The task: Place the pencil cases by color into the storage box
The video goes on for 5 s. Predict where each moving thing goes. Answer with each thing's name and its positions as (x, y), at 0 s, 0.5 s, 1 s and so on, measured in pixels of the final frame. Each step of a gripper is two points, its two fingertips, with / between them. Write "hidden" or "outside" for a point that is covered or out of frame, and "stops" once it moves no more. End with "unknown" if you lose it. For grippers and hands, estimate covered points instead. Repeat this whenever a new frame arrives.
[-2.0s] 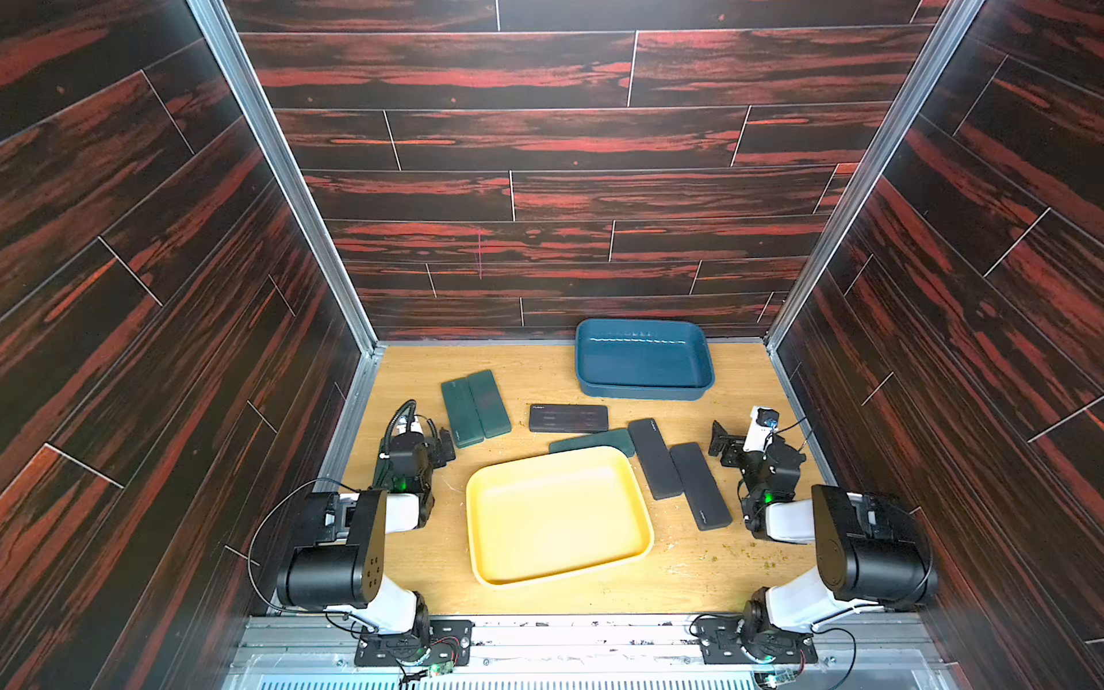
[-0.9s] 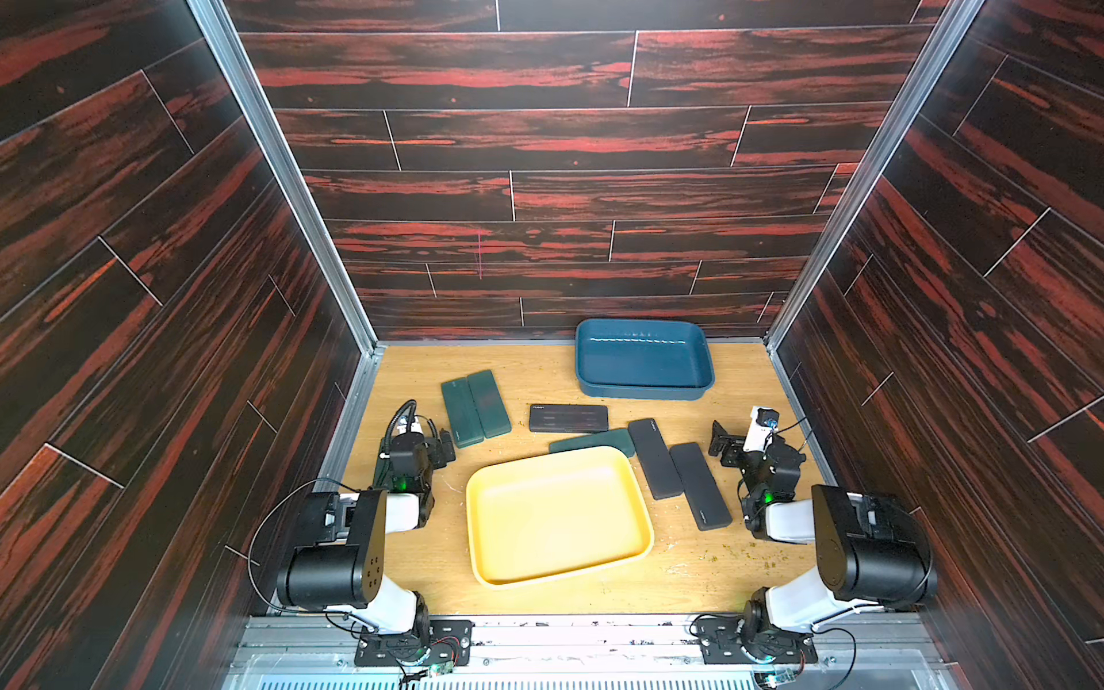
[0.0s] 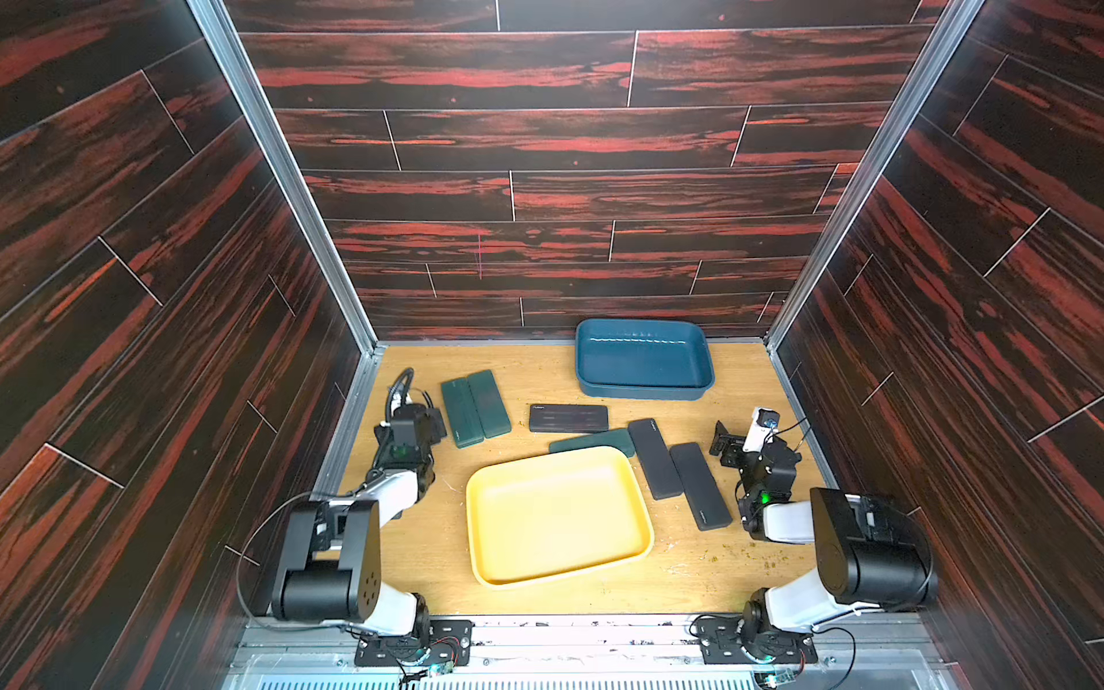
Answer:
green pencil case: (390, 483) (390, 483) (390, 483) (390, 483) (389, 482) (386, 481) (385, 478) (397, 471) (407, 466) stops
robot's left gripper: (390, 424)/(429, 412) (380, 404)/(423, 386) (387, 443)/(431, 426) (376, 466)/(418, 456) (377, 476)/(416, 468) (377, 470)/(413, 465) (374, 467)/(409, 462) (389, 461)/(422, 453) (390, 461)/(425, 453) (375, 448)/(414, 439) (387, 454)/(423, 446)
robot's right gripper: (718, 423)/(759, 429) (730, 393)/(772, 407) (644, 402)/(685, 403) (613, 447)/(649, 440) (609, 450)/(643, 440) (606, 452)/(639, 440) (599, 457)/(632, 443) (597, 459)/(630, 445) (593, 462)/(626, 447) stops

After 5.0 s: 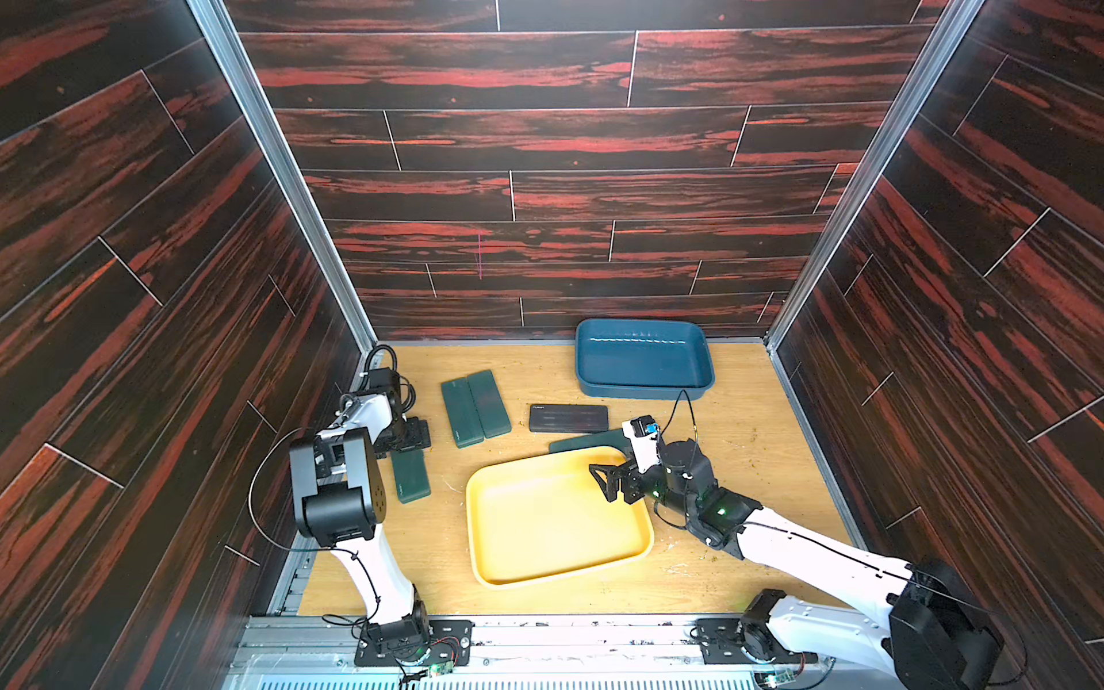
green pencil case: (409, 466) (407, 466) (405, 459) (421, 456) (450, 473) (485, 493) (509, 512) (513, 534) (509, 536) (502, 527) (500, 523)
robot's left gripper: (387, 454)/(423, 446) (395, 456)/(422, 449) (391, 449)/(419, 440) (396, 435)/(426, 424) (430, 451)/(463, 442) (466, 473)/(499, 464) (490, 490)/(522, 483) (497, 516)/(528, 510) (493, 521)/(524, 516) (485, 515)/(516, 510) (484, 509)/(514, 505)
robot's right gripper: (589, 468)/(623, 451) (586, 469)/(620, 452) (585, 466)/(619, 449) (588, 464)/(624, 449) (590, 455)/(628, 442) (593, 457)/(631, 445) (601, 451)/(637, 444) stops

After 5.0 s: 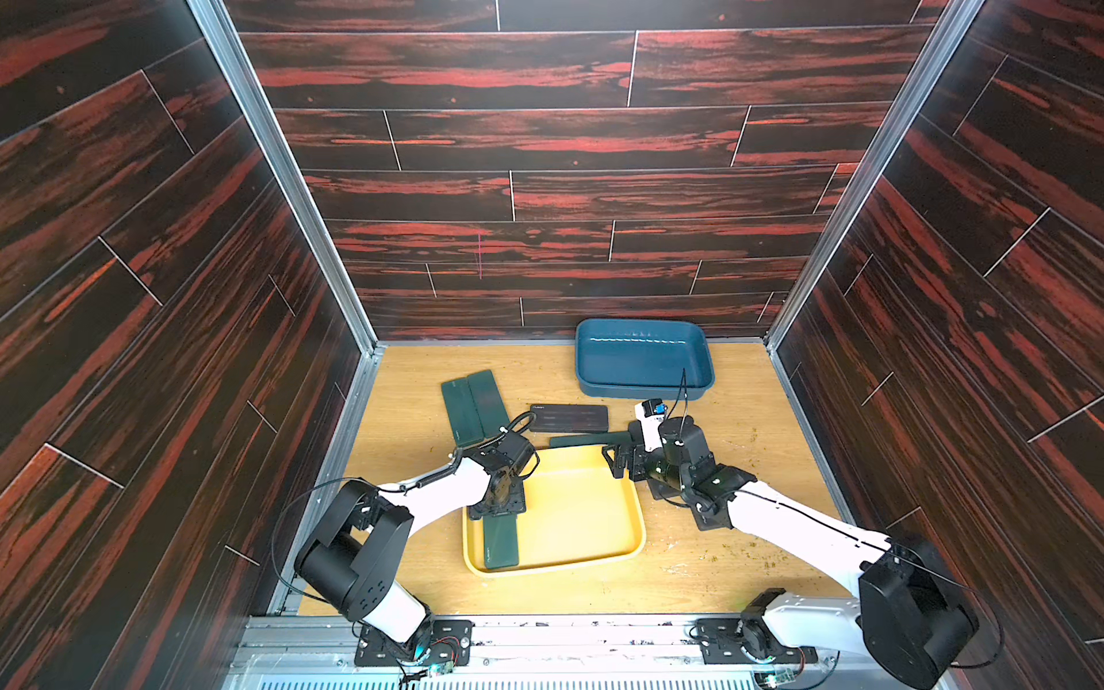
robot's left gripper: (484, 509)/(514, 505) (479, 506)/(514, 502) (475, 493)/(518, 487) (454, 459)/(501, 450) (432, 450)/(473, 436) (435, 427)/(470, 413) (434, 415)/(468, 403) (439, 411)/(472, 399) stops
robot's right gripper: (603, 450)/(639, 445) (605, 450)/(641, 445) (605, 432)/(642, 428) (595, 413)/(633, 409) (568, 408)/(604, 399) (566, 434)/(601, 422) (569, 435)/(604, 420) (573, 444)/(607, 426) (563, 464)/(592, 435) (549, 480)/(574, 442) (548, 477)/(575, 439)

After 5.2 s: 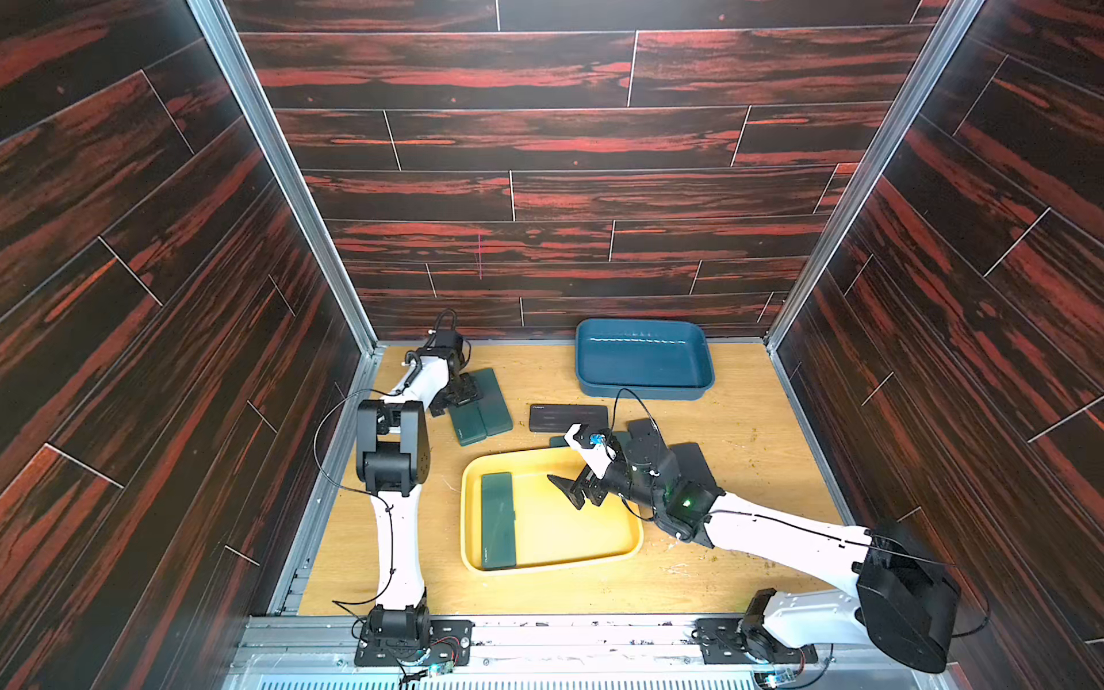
green pencil case: (464, 411) (466, 409) (466, 409) (460, 417) (453, 425) (455, 424) (459, 420) (456, 421) stops
robot's left gripper: (444, 411)/(474, 400) (447, 411)/(475, 398) (449, 410)/(472, 399) (435, 425)/(459, 413) (437, 427)/(459, 413) (443, 418)/(465, 403) (444, 417)/(466, 404) (450, 415)/(472, 403) (432, 421)/(457, 410) stops
robot's right gripper: (548, 477)/(575, 439) (548, 479)/(574, 440) (548, 479)/(575, 441) (548, 478)/(575, 441) (548, 478)/(575, 441) (547, 479)/(574, 443) (517, 459)/(545, 426) (508, 432)/(536, 408) (512, 431)/(540, 411) (517, 440)/(545, 420) (519, 445)/(547, 425)

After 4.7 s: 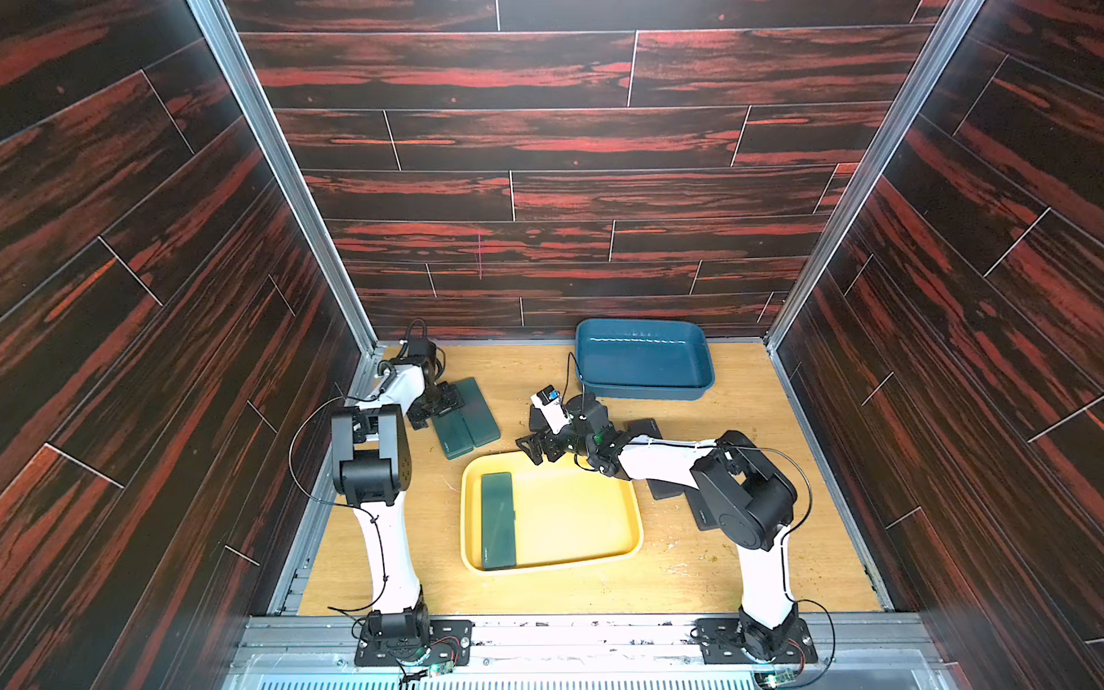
green pencil case: (448, 424) (448, 424) (448, 424) (448, 424) (449, 424) (452, 420) (454, 417) (459, 414) (465, 412) stops
green pencil case: (474, 412) (474, 412) (474, 412) (474, 412) (475, 411) (478, 407) (480, 402) (486, 399) (494, 396) (502, 394) (509, 391)
robot's left gripper: (428, 424)/(458, 408) (426, 421)/(454, 403) (426, 418)/(453, 401) (427, 418)/(453, 402) (429, 416)/(452, 403) (429, 420)/(451, 406) (434, 405)/(455, 390) (440, 397)/(461, 383) (453, 387)/(475, 375) stops
robot's right gripper: (518, 442)/(545, 421) (519, 445)/(546, 425) (519, 446)/(546, 425) (519, 446)/(546, 425) (519, 447)/(546, 425) (519, 447)/(546, 425) (514, 438)/(538, 417) (498, 411)/(515, 391) (497, 413)/(512, 401) (508, 405)/(512, 403) (509, 404)/(514, 402)

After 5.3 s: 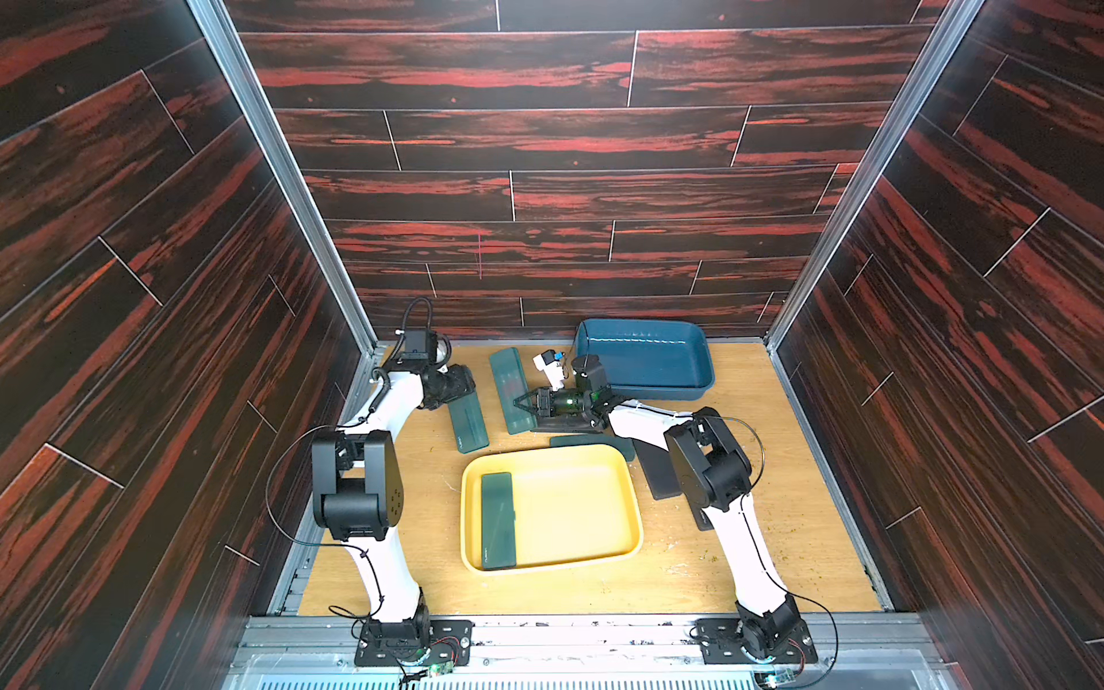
green pencil case: (466, 414) (452, 416) (454, 420) (456, 424) (476, 443) (503, 469) (516, 488) (529, 506) (539, 521) stops
robot's left gripper: (449, 395)/(473, 385) (436, 400)/(461, 389) (432, 400)/(458, 388) (432, 401)/(459, 388) (458, 419)/(486, 409) (488, 445)/(518, 437) (513, 465)/(543, 459) (524, 485)/(554, 479) (522, 496)/(551, 490) stops
robot's right gripper: (516, 401)/(521, 400) (523, 393)/(529, 394) (521, 401)/(537, 405) (530, 398)/(555, 401) (575, 386)/(601, 382) (594, 398)/(620, 393) stops

